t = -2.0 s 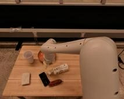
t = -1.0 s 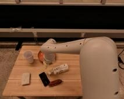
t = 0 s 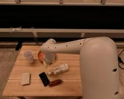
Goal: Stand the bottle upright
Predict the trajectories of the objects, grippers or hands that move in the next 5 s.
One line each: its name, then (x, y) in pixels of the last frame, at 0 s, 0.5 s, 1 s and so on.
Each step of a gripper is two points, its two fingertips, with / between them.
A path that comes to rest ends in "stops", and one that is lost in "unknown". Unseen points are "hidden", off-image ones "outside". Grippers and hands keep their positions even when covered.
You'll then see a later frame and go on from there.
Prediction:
small bottle with white label: (59, 70) (59, 70) (59, 70) (59, 70) (61, 70) (62, 71) stops
robot's right gripper: (44, 69)/(52, 62) (45, 69)/(52, 62) (49, 70)/(54, 62) (48, 75)/(52, 66) (48, 77)/(53, 67) (50, 75)/(54, 66) (49, 74)/(53, 65) (49, 76)/(52, 67) (51, 78)/(54, 69) (52, 79)/(55, 69) (51, 78)/(54, 68)

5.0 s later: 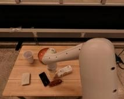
small bottle with white label: (63, 71) (65, 72) (66, 71) (67, 71) (67, 70) (68, 70) (69, 70) (69, 70) hidden hidden hidden
robot's right gripper: (51, 78)/(54, 68) (52, 76)/(55, 67) (55, 73)/(57, 63) (56, 71)/(58, 62) (57, 70)/(60, 61) (59, 70)/(62, 61) (61, 71)/(64, 62) (60, 72)/(63, 63) (60, 74)/(62, 65) stops

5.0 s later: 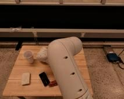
small bottle with white label: hidden hidden hidden hidden hidden hidden hidden (62, 61) (61, 59) (60, 57) (60, 56)
robot's right gripper: (60, 74)/(62, 65) (60, 74)/(62, 65) (61, 70)/(61, 68) (61, 68)/(61, 68) (60, 65)/(60, 65) (58, 62)/(58, 61) (56, 59)/(56, 58) (55, 56)/(55, 55) (53, 54)/(53, 53) (52, 51)/(53, 51) (53, 50)/(53, 50)

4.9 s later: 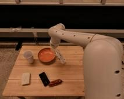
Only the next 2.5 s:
robot's right gripper: (52, 50)/(53, 50) (53, 50)/(53, 50) (54, 51)/(54, 50) (54, 52)/(55, 50) (53, 56)/(56, 48) (53, 58)/(58, 47)

